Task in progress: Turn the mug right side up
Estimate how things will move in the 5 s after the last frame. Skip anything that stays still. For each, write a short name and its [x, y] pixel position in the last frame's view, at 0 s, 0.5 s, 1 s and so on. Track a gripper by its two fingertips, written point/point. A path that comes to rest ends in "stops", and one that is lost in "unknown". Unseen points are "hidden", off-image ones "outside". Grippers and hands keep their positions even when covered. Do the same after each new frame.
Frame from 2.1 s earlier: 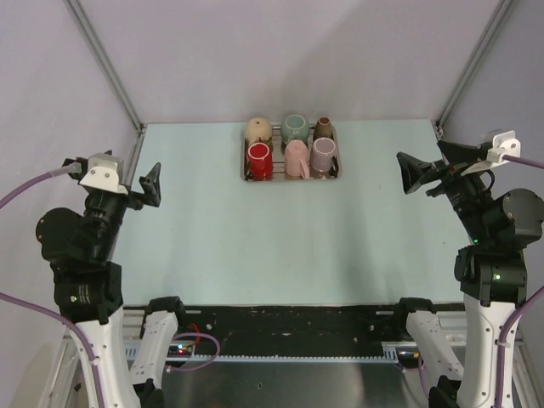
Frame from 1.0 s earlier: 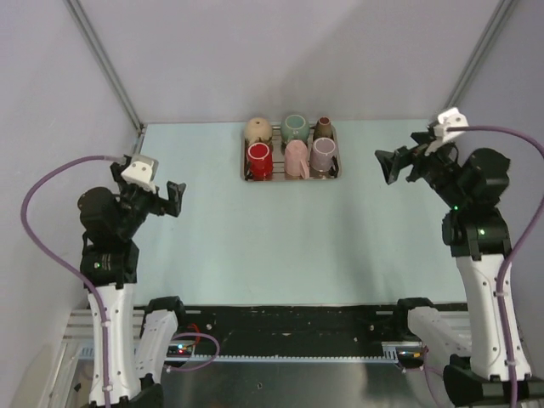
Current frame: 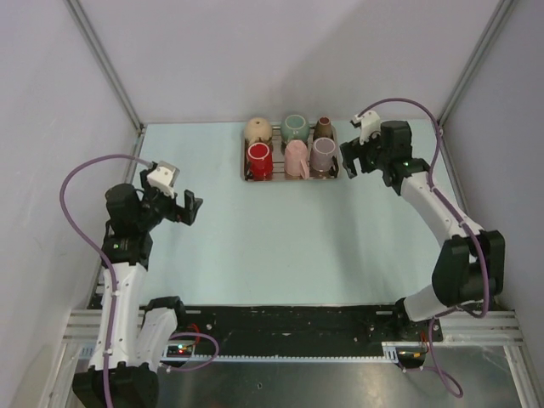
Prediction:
robot's left gripper: [174, 186]/[201, 199] [183, 189]/[208, 204] [187, 189]/[211, 205] stops
robot's right gripper: [344, 164]/[368, 151] [336, 154]/[354, 144] [333, 155]/[350, 147] [333, 161]/[349, 153] [331, 166]/[344, 158] [330, 165]/[341, 159] [330, 164]/[339, 159] [331, 163]/[336, 160] [332, 162]/[334, 161] [332, 162]/[334, 161] [334, 157]/[336, 156]

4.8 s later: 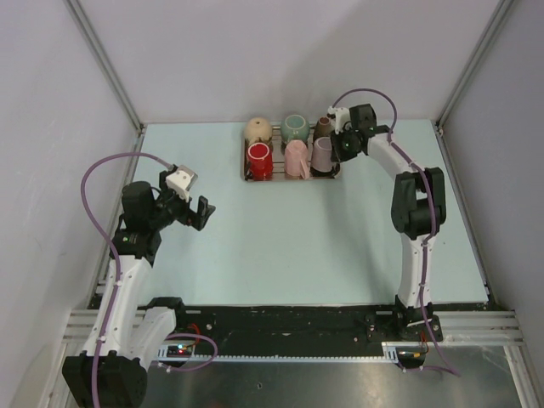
mauve mug with black handle: [323, 154] [325, 146] [332, 142] [332, 135] [335, 130] [338, 126] [334, 127] [326, 129] [322, 130] [322, 130] [316, 133]
robot's left gripper: [190, 191]/[214, 207] [194, 191]/[217, 208] [201, 194]/[223, 211] [215, 174]/[236, 192] [264, 162]/[279, 176] [295, 156]/[304, 166] [318, 170]/[324, 177] [321, 174]/[324, 174] [322, 167]/[322, 167] stops
robot's right gripper: [333, 160]/[335, 159] [336, 151]/[338, 150] [342, 149]/[344, 149] [342, 142]/[344, 143] [344, 138]/[345, 139] [348, 138]/[349, 139] [347, 139]/[347, 140] [335, 144]/[335, 144] [330, 145]/[330, 146] [332, 144]/[331, 145] [325, 148]/[325, 149]

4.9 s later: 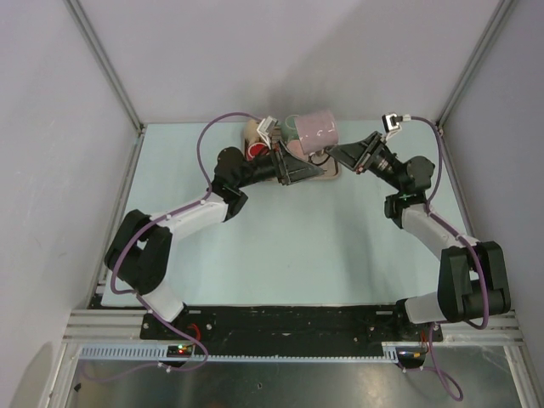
mauve mug with black handle: [317, 133] [311, 137] [310, 137] [308, 137] [308, 138] [309, 138] [308, 139] [308, 139] [305, 138] [302, 138] [291, 140]
robot's left gripper: [322, 170]/[324, 170] [316, 167]/[318, 167] [311, 166]/[313, 166] [309, 166]/[310, 165] [308, 164]/[309, 164] [307, 164]/[308, 164] [305, 165]/[305, 165] [304, 164]/[305, 164] [302, 163]/[303, 163] [299, 162]/[300, 161] [290, 165]/[291, 165]
robot's right gripper: [326, 148]/[326, 148] [321, 153]/[321, 153] [317, 155]/[317, 155] [314, 157]/[314, 157] [311, 159]/[311, 159] [311, 159]/[311, 159] [310, 161]/[310, 161] [311, 161]/[311, 161] [311, 163]/[312, 161] [311, 164]/[313, 161] [321, 160]/[326, 158]

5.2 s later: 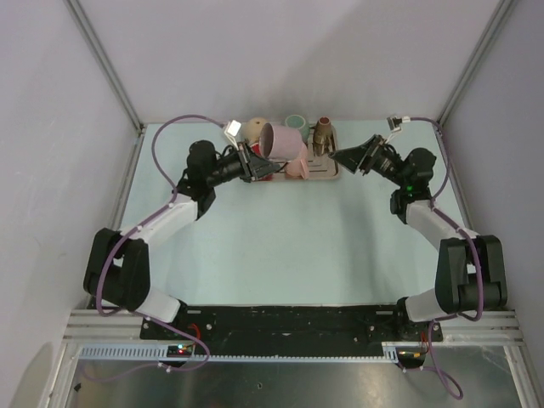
mauve mug with black handle: [281, 142] [261, 150] [228, 171] [198, 192] [180, 205] [172, 216] [171, 218] [170, 221] [170, 219] [169, 214] [169, 211]
robot's left gripper: [277, 165]/[279, 165] [255, 170]/[258, 171] [218, 190]/[221, 191] [189, 209]/[192, 210] [172, 225]/[175, 226] [163, 234]/[166, 235] [161, 237]/[164, 238] [161, 238]/[165, 238] [161, 237]/[164, 238] [160, 229]/[163, 230] [157, 228]/[162, 228]
robot's right gripper: [329, 153]/[336, 152] [338, 147]/[350, 144] [341, 161]/[356, 154] [340, 165]/[356, 158] [340, 168]/[355, 160] stops

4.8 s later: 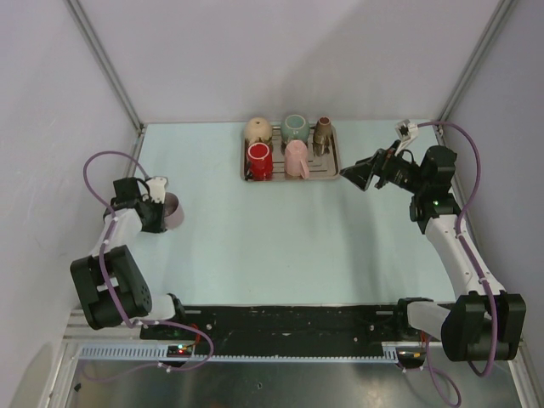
robot's left gripper: [159, 228]/[163, 228] [153, 229]/[163, 230] [144, 224]/[164, 227] [137, 221]/[167, 226] [167, 207]/[195, 218] [194, 187]/[220, 201] [215, 177]/[238, 192] [222, 178]/[243, 194] [231, 165]/[252, 180] [232, 165]/[252, 181] [230, 172]/[251, 186]
robot's right gripper: [341, 171]/[356, 163] [341, 171]/[356, 163] [341, 171]/[356, 163] [341, 171]/[356, 163] [342, 170]/[357, 162] [342, 169]/[358, 161] [340, 171]/[357, 162] [316, 165]/[337, 155] [320, 175]/[342, 165] [314, 165]/[336, 152] [305, 163]/[323, 153]

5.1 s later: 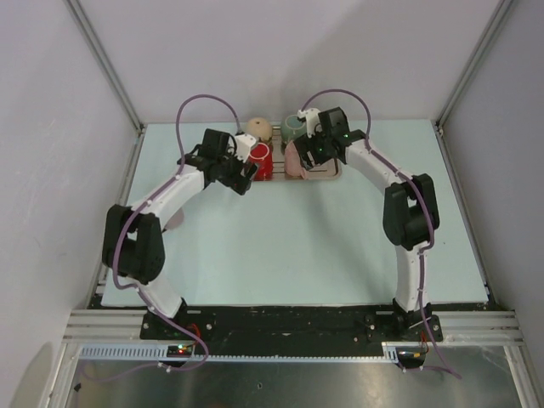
light pink mug: [296, 158] [296, 158] [296, 158] [296, 158] [296, 158] [296, 157] [296, 158] [296, 155] [301, 150] [314, 140] [316, 131]
robot's left gripper: [228, 172]/[249, 187] [225, 178]/[246, 194] [226, 182]/[247, 197] [227, 183]/[248, 198] [228, 183]/[249, 198] [228, 183]/[250, 197] [229, 183]/[250, 198] [231, 184]/[252, 198] [233, 182]/[253, 196] [246, 160]/[266, 174] [267, 164]/[284, 171]
robot's right gripper: [303, 165]/[320, 154] [302, 167]/[317, 159] [301, 169]/[314, 160] [301, 166]/[311, 160] [301, 165]/[309, 160] [302, 165]/[306, 163] [302, 165]/[305, 163] [301, 167]/[304, 165] [311, 153]/[314, 152] [320, 153]/[322, 153] [320, 140]/[321, 141]

